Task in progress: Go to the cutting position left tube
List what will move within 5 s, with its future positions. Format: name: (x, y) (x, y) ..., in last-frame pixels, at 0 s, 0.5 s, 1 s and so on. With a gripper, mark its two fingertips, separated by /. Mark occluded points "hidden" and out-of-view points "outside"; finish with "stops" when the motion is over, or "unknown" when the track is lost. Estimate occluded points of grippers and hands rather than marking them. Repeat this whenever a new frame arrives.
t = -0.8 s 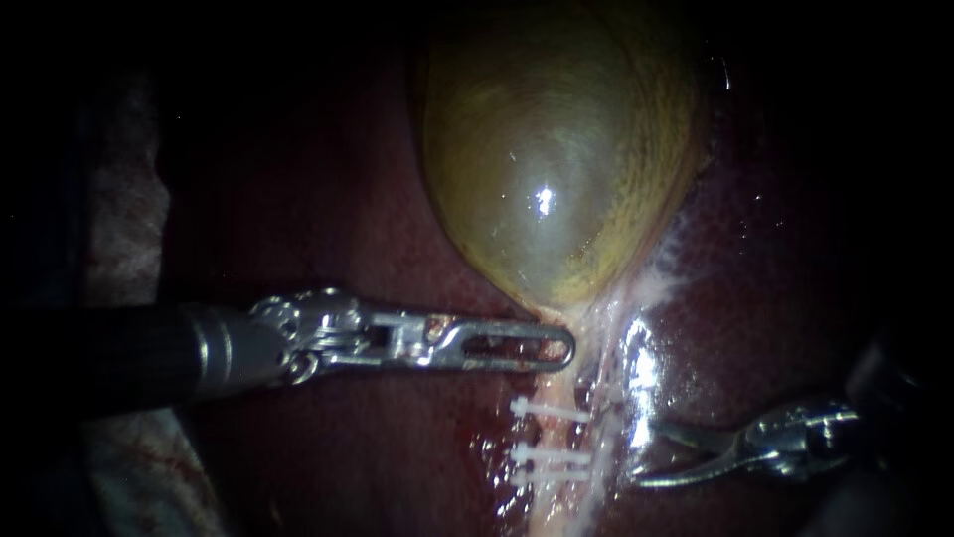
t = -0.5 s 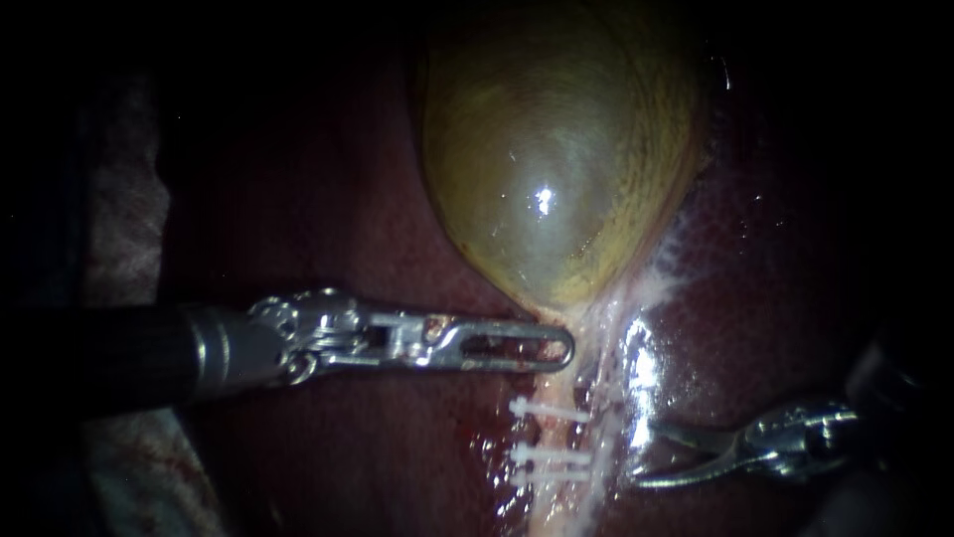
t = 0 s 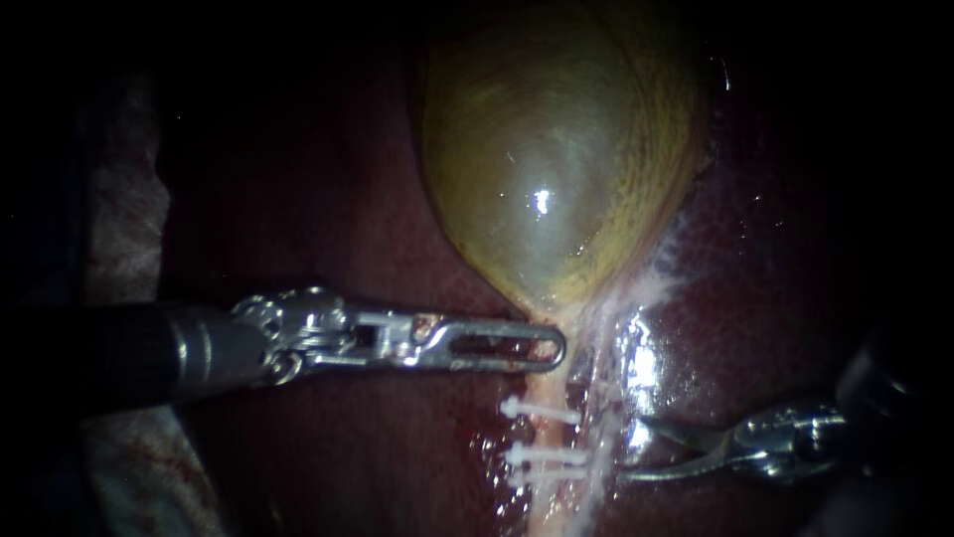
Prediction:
pale tube with white clips: (549, 428) (535, 431) (528, 433) (527, 433) stops
left gripper: (565, 345)/(560, 355) (547, 352)/(542, 360) (538, 355)/(533, 362) (536, 355)/(531, 362) stops
right gripper: (616, 474)/(629, 418) (586, 462)/(605, 412) (554, 464)/(576, 420) (538, 468)/(561, 429) (532, 468)/(555, 433) (505, 476)/(534, 439) (505, 458)/(528, 443) stops

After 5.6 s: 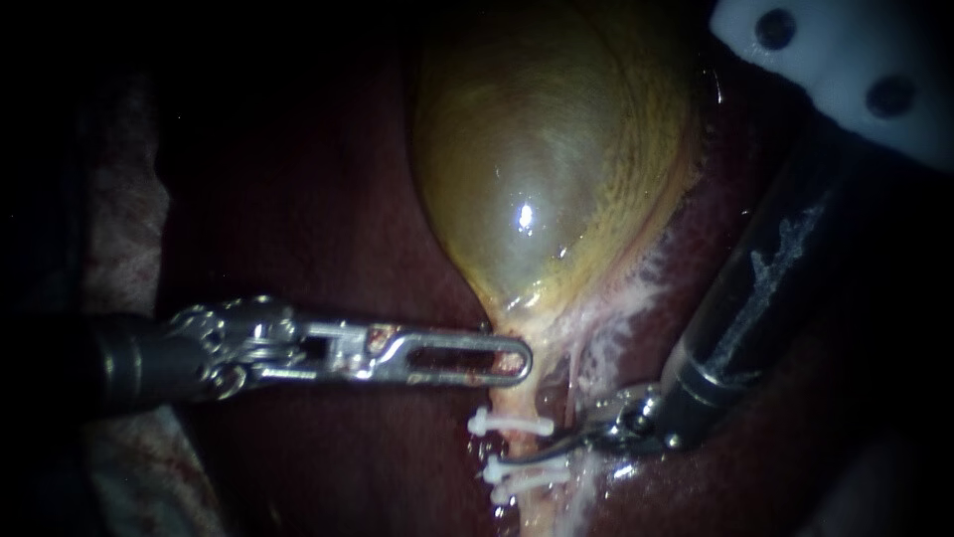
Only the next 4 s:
pale tube with white clips: (522, 434) (519, 433) (518, 433) (522, 436) (522, 436) (522, 436) (535, 434) (549, 432) (562, 430)
left gripper: (531, 359)/(526, 367) (530, 359)/(525, 367) (529, 360)/(525, 367) (529, 361)/(525, 368) (529, 361)/(525, 368) (529, 359)/(525, 367) (547, 356)/(542, 364) (564, 353)/(558, 361) (581, 349)/(575, 358)
right gripper: (496, 456)/(529, 442) (499, 450)/(526, 441) (501, 446)/(525, 441) (501, 452)/(529, 447) (502, 464)/(531, 450) (505, 471)/(532, 450) (533, 476)/(555, 446) (561, 481)/(579, 442) (589, 486)/(602, 437)

